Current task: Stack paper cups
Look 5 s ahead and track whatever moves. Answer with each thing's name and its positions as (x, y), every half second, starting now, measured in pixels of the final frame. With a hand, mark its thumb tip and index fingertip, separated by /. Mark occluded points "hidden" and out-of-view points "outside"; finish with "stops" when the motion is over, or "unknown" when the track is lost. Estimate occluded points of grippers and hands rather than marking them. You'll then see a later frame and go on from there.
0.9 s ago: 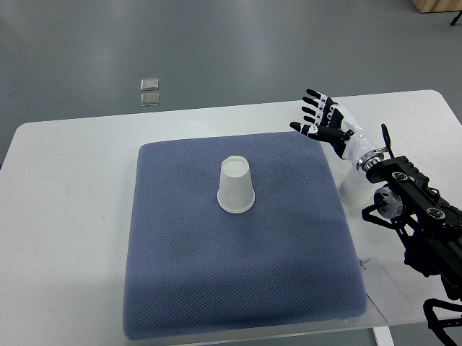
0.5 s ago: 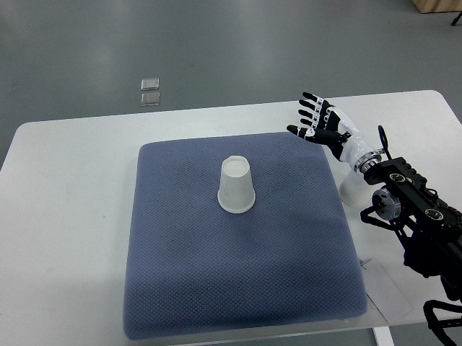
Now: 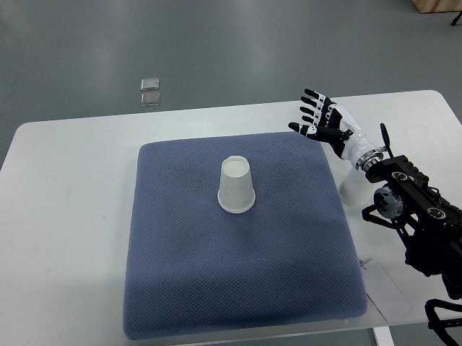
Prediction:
white paper cup: (359, 182) (359, 182) (359, 182) (359, 182) (359, 182) (360, 181) (361, 181) (363, 180) (350, 137) (285, 100) (242, 131)
robot hand: (289, 125)/(306, 91) (299, 111)/(315, 75) (320, 100)/(329, 53) (357, 154)/(332, 112) (379, 181)/(339, 144) (381, 184)/(344, 153) (378, 183)/(347, 159) (374, 183)/(350, 164) (361, 139)/(338, 123) (299, 102)/(270, 86) (256, 131)/(225, 121)

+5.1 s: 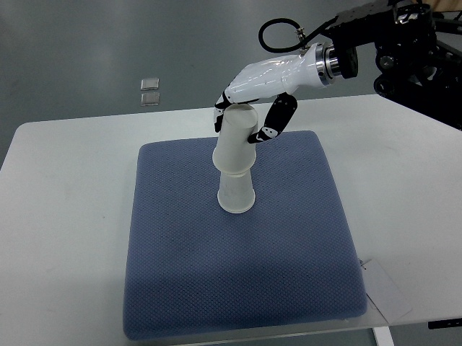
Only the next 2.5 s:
white paper cup: (235, 141) (234, 150) (236, 170) (236, 179) stops
robot hand: (249, 140)/(217, 130) (245, 149)/(215, 140) (253, 161)/(210, 141) (273, 123)/(233, 88) (320, 91)/(316, 55) (324, 97)/(337, 76)

